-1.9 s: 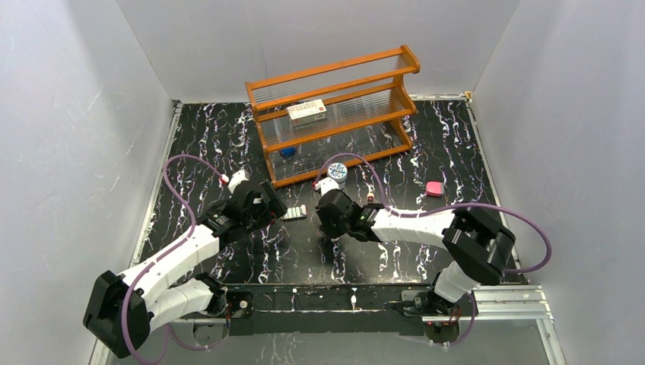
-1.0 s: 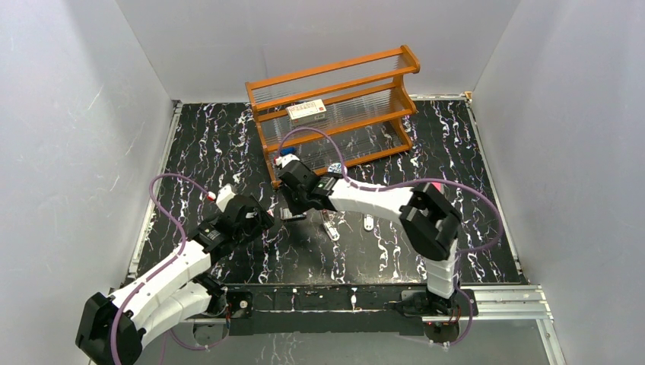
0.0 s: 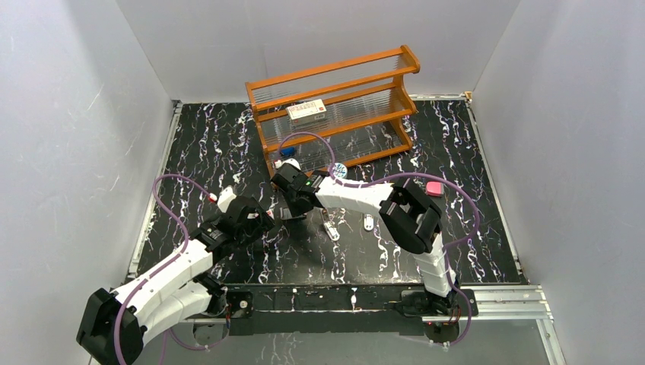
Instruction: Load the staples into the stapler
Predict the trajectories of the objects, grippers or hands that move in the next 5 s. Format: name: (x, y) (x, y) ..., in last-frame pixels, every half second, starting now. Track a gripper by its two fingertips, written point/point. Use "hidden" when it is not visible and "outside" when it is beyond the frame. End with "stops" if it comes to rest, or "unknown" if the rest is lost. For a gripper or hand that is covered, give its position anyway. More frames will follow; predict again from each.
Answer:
robot's right gripper: (295, 212)/(299, 211) (294, 210)/(300, 208) (298, 210)/(307, 206) (299, 210)/(306, 208) (300, 209)/(304, 208) (299, 206)/(303, 205) (301, 212)/(305, 211) (300, 238)/(304, 237) stops

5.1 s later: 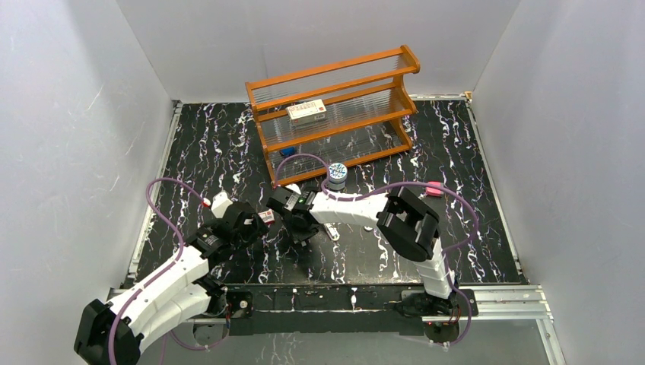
robot's left gripper: (245, 239)/(264, 225) (244, 239)/(264, 225) (244, 240)/(263, 226) (244, 241)/(264, 227) (250, 237)/(270, 224) (258, 231)/(278, 218) stops
robot's right gripper: (300, 241)/(307, 238) (300, 242)/(307, 239) (303, 241)/(306, 240) (307, 227)/(310, 226) (357, 214)/(361, 214) (371, 213)/(375, 214) (367, 210)/(370, 210) (368, 213)/(372, 213) stops

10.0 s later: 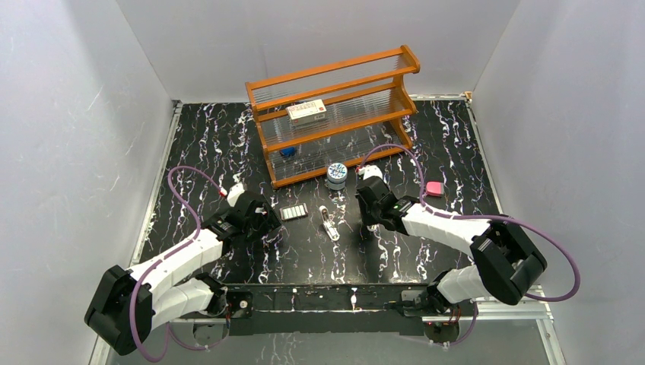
robot's left gripper: (259, 232)/(279, 220) (259, 232)/(279, 220) (259, 232)/(279, 220) (259, 232)/(279, 220) (259, 232)/(279, 220) (259, 232)/(279, 220) (276, 227)/(290, 218) (290, 230)/(303, 222) (308, 237)/(314, 233) (325, 237)/(328, 235) (327, 237)/(328, 236)
robot's right gripper: (364, 215)/(368, 214) (364, 217)/(370, 215) (365, 218)/(371, 217) (363, 216)/(370, 214) (363, 217)/(369, 216) (361, 209)/(368, 208) (325, 202)/(343, 195) (318, 213)/(331, 206) (321, 214)/(327, 211) stops

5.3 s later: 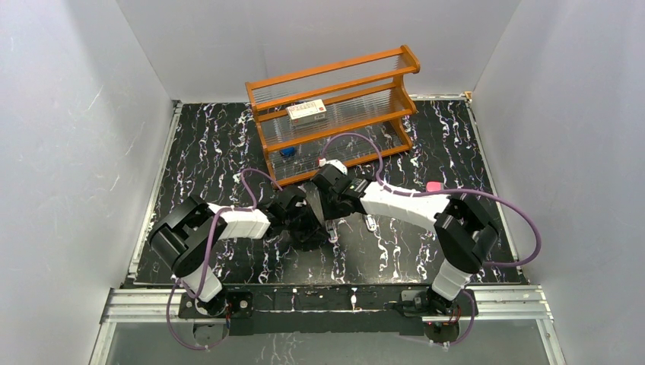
robot's left gripper: (327, 238)/(329, 237) (328, 238)/(329, 237) (329, 237)/(331, 236) (329, 237)/(330, 236) (326, 238)/(327, 237) (318, 239)/(319, 239) (317, 239)/(318, 238) (317, 239)/(318, 238) (314, 240)/(316, 239) (328, 209)/(339, 206) (342, 210)/(349, 207)
robot's right gripper: (326, 217)/(332, 216) (331, 237)/(337, 236) (327, 233)/(337, 231) (333, 232)/(337, 231) (335, 232)/(337, 232) (330, 230)/(340, 228) (331, 228)/(338, 226) (334, 235)/(338, 234) (327, 215)/(340, 212) (358, 185)/(380, 183) (359, 196)/(373, 193)

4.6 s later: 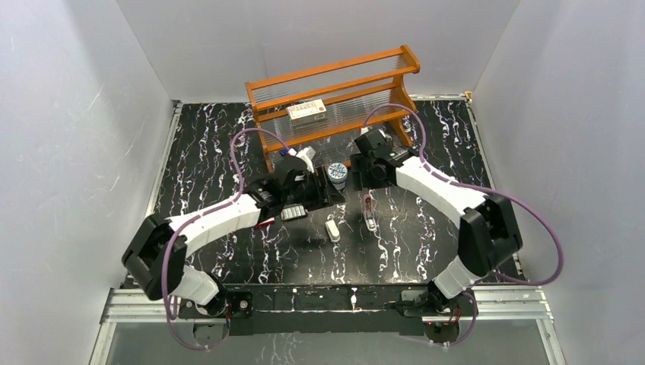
pink stapler: (369, 213) (369, 213) (369, 213) (370, 213) (372, 214) (372, 215) (375, 218) (376, 220) stops
robot's left gripper: (333, 204)/(344, 200) (344, 211)/(351, 208) (354, 222)/(360, 219) (366, 226)/(367, 225) stops
robot's right gripper: (359, 188)/(380, 185) (358, 198)/(372, 194) (362, 197)/(368, 196) (365, 197)/(370, 196) (366, 198)/(371, 197) (366, 199)/(372, 198) (372, 212)/(378, 211) (369, 221)/(380, 220) (374, 218)/(379, 217) (377, 231)/(380, 231) (376, 231)/(383, 230)

